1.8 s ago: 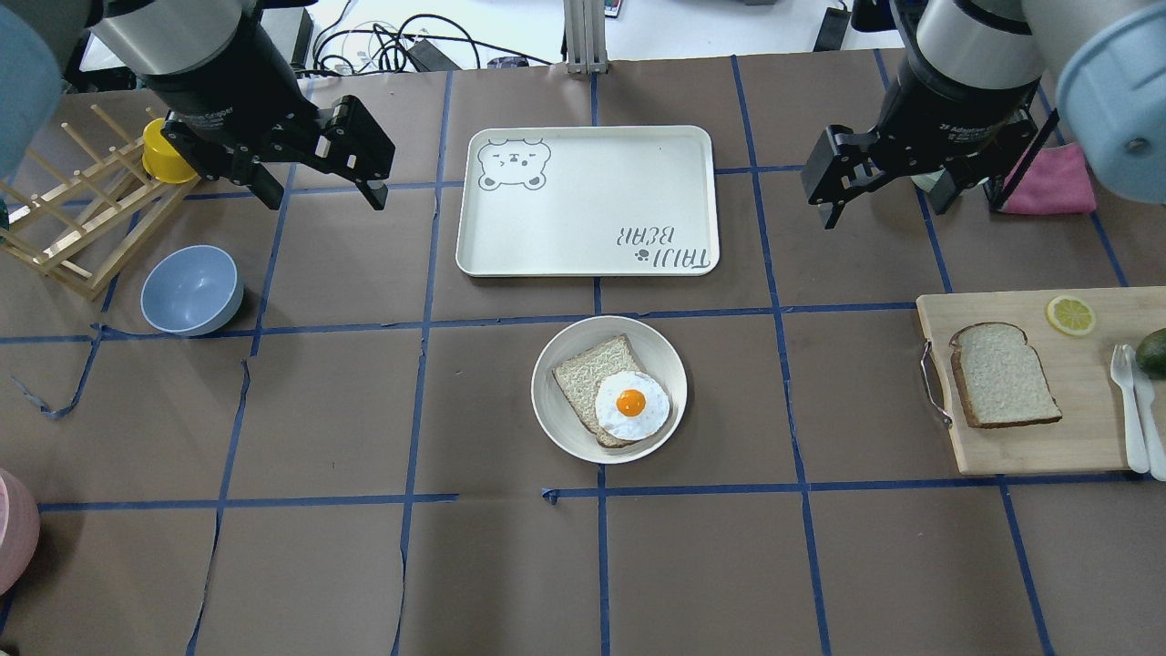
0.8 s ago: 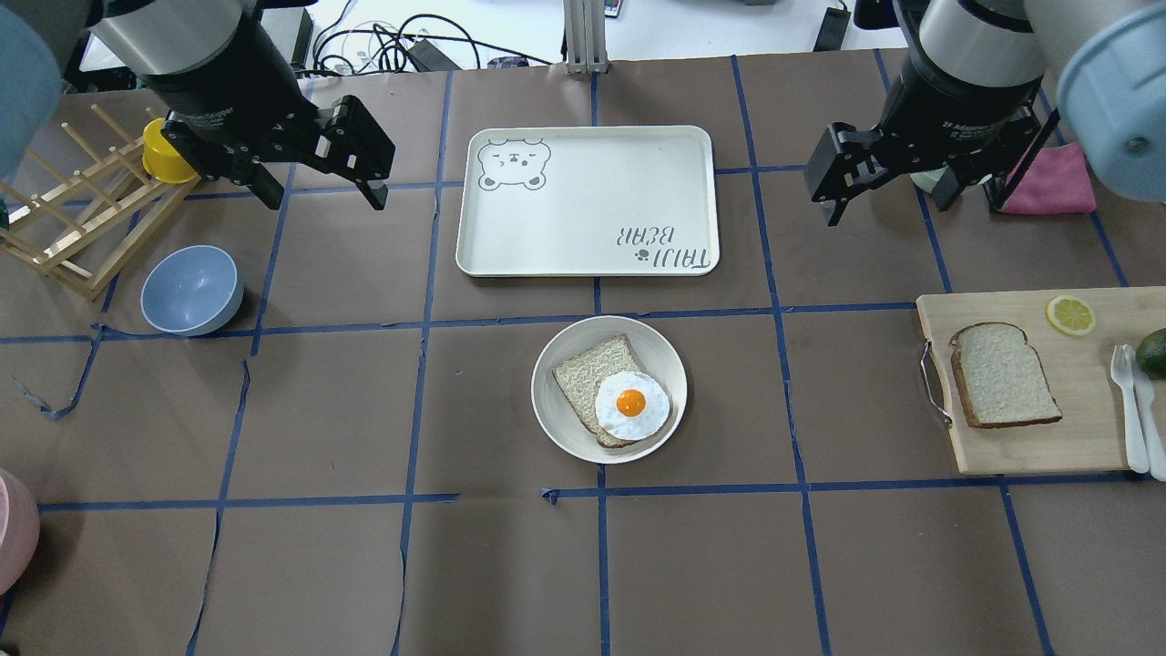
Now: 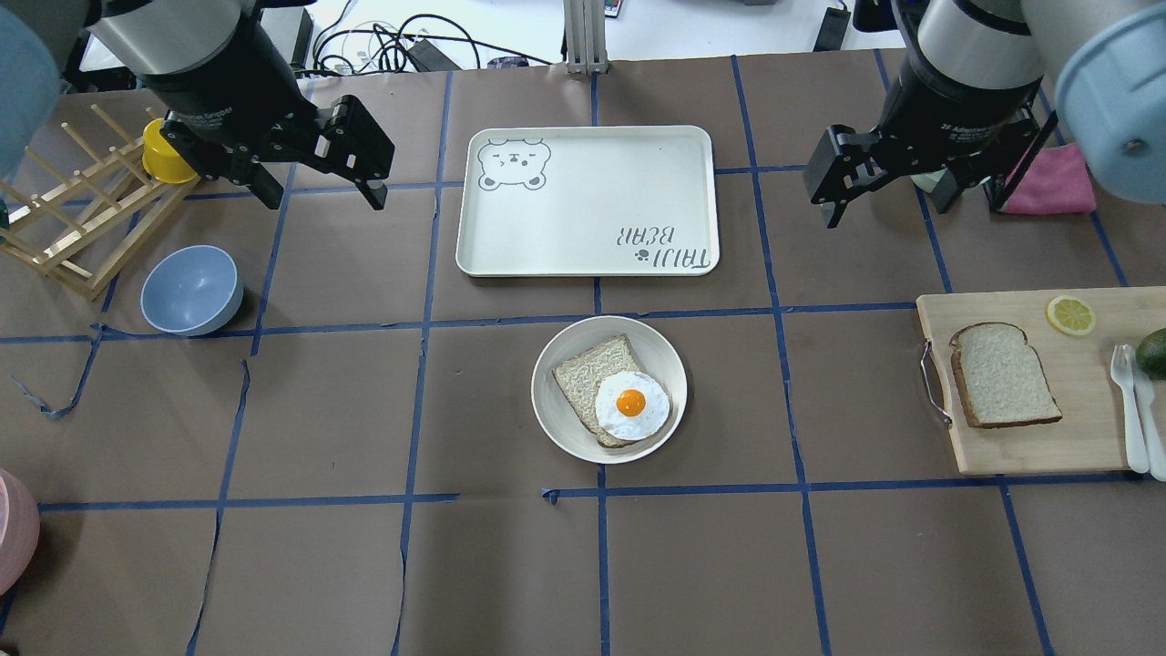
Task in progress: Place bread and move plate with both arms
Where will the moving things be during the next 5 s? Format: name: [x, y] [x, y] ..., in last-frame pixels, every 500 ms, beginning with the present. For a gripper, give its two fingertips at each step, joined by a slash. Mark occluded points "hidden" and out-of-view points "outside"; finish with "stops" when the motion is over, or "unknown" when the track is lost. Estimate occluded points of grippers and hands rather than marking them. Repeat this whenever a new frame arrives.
robot's right gripper: [832, 218]/[933, 206] [831, 222]/[931, 209] [835, 226]/[930, 217] [874, 236]/[965, 234] [903, 259]/[986, 261] [932, 296]/[996, 301] [943, 317]/[997, 323] [942, 329]/[994, 334] [944, 335]/[993, 340] [948, 338]/[987, 342] [948, 342]/[981, 345]

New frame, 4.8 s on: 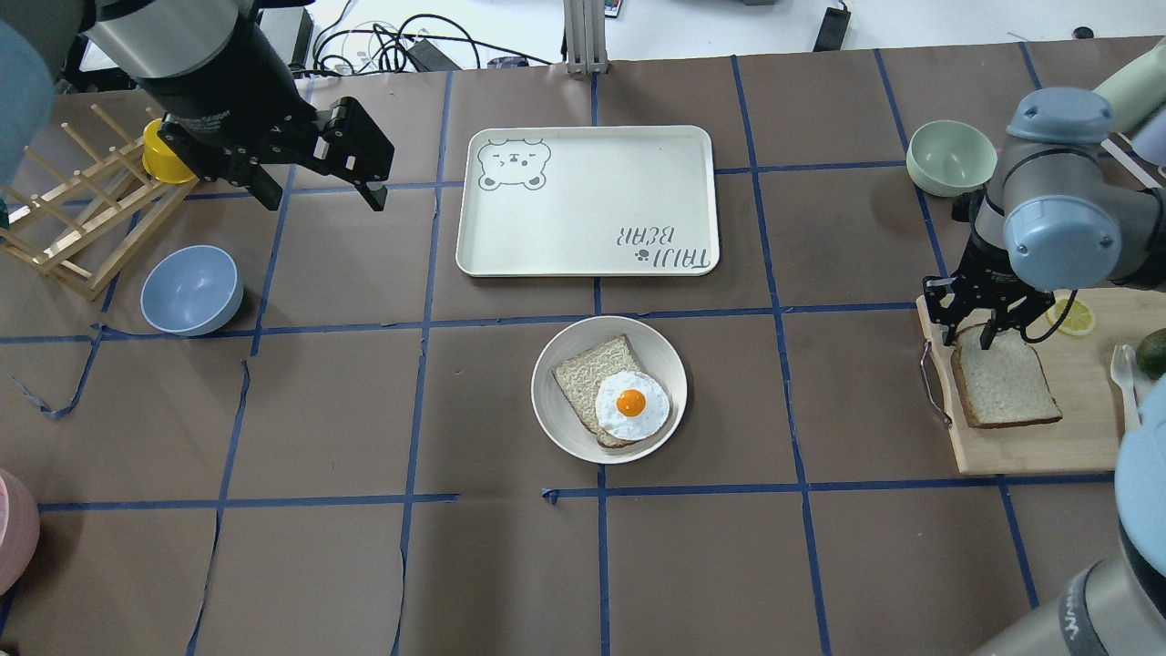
bread slice with brown crust: [1004, 375] [1006, 379] [1021, 384] [1020, 356] [956, 313] [786, 318] [650, 347] [628, 374] [627, 375] stops
robot's right gripper: [948, 340]/[984, 343] [953, 344]/[975, 346] [976, 348]/[983, 348] [996, 323]/[1003, 323] [941, 270]/[947, 271] [774, 271]/[779, 272] [655, 298]/[658, 301] [628, 327]/[632, 329] [623, 324]/[628, 327] [611, 313]/[633, 330] [620, 279]/[667, 308]

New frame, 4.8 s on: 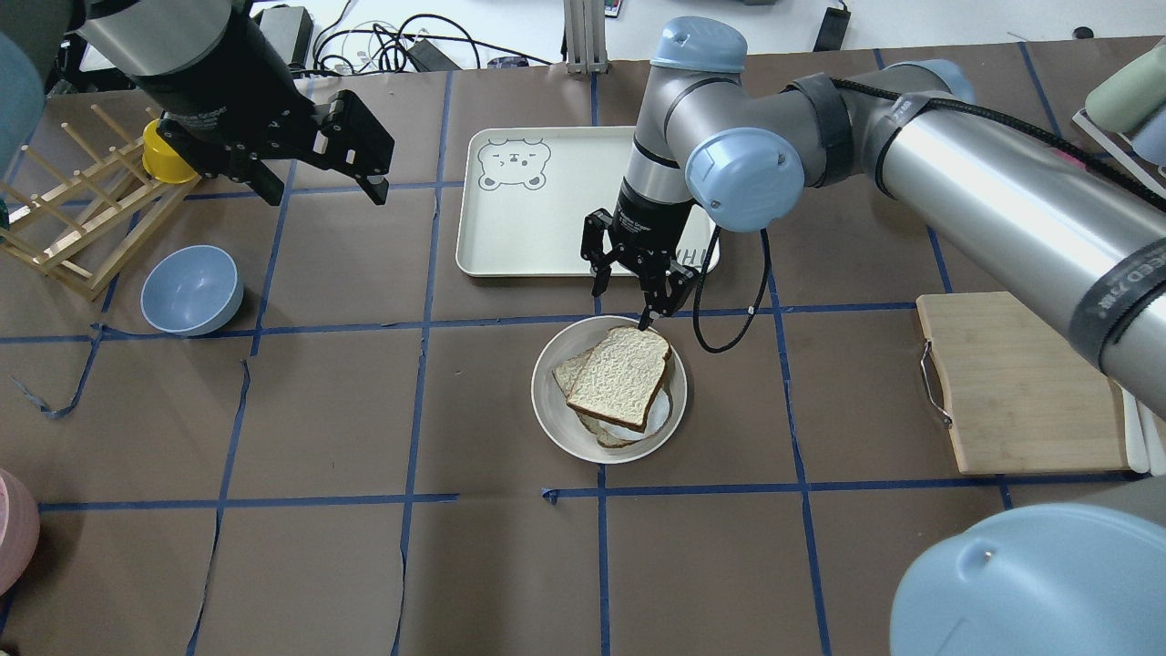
bread slice with brown crust: [619, 377] [619, 377] [619, 377] [619, 377] [619, 377] [619, 378] [614, 385] [609, 391] [605, 369] [600, 345] [592, 298]
round white plate: [609, 388] [609, 388] [609, 388] [609, 388] [609, 388] [608, 389] [606, 394] [603, 399] [598, 377] [592, 352] [584, 305]
pale bread slice: [605, 390] [605, 390] [605, 390] [605, 390] [605, 390] [604, 391] [600, 397] [596, 404] [591, 382] [586, 358] [579, 310]
fried egg: [632, 405] [632, 405] [632, 405] [632, 405] [632, 405] [632, 405] [627, 413] [622, 420] [617, 398] [612, 374] [604, 327]
robot's left gripper: [284, 198]/[380, 196] [295, 215]/[389, 211] [352, 295]/[438, 278] [443, 387]/[516, 367] [474, 429]/[542, 408] [492, 432]/[554, 414] [517, 430]/[541, 423] [526, 420]/[535, 417] [523, 399]/[527, 398] [519, 372]/[522, 371] [509, 332]/[512, 331]
robot's right gripper: [604, 294]/[646, 325] [641, 264]/[708, 289] [722, 243]/[808, 238] [767, 212]/[853, 195] [782, 216]/[869, 199] [794, 211]/[881, 196] [811, 206]/[899, 193] [815, 204]/[903, 192] [816, 201]/[905, 189] [822, 189]/[912, 177] [828, 193]/[921, 180]

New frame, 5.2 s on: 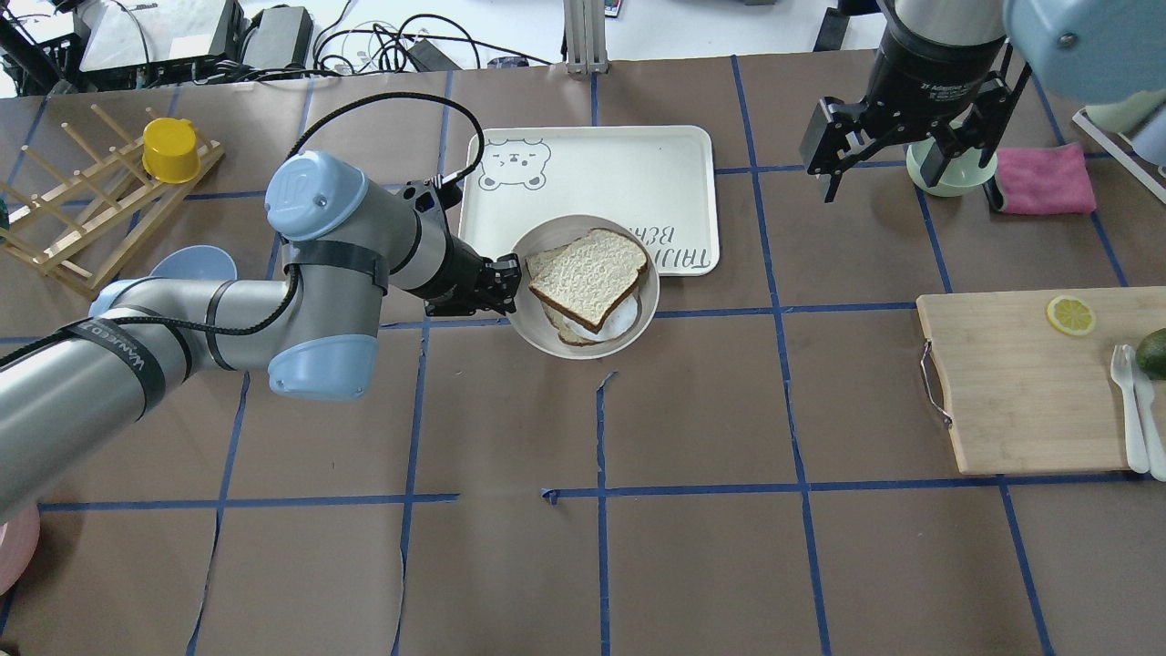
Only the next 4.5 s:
bread slice with brown crust: [588, 279] [590, 200] [593, 179] stops
round white plate: [581, 286] [585, 209] [588, 188] stops
pale bread slice: [576, 292] [582, 216] [586, 194] stops
fried egg: [601, 308] [603, 229] [605, 207] stops
robot's left gripper: [508, 307]/[511, 306] [514, 230]/[517, 229] [522, 204]/[524, 202] [518, 204]/[525, 199] [482, 197]/[529, 169] [442, 217]/[510, 181] [363, 266]/[452, 232] [291, 243]/[388, 244] [285, 218]/[381, 222] [286, 212]/[382, 216]
robot's right gripper: [830, 194]/[924, 181] [828, 200]/[923, 186] [820, 224]/[916, 211] [819, 230]/[914, 217] [819, 229]/[914, 216] [819, 229]/[914, 215] [818, 229]/[914, 215] [820, 231]/[914, 214] stops

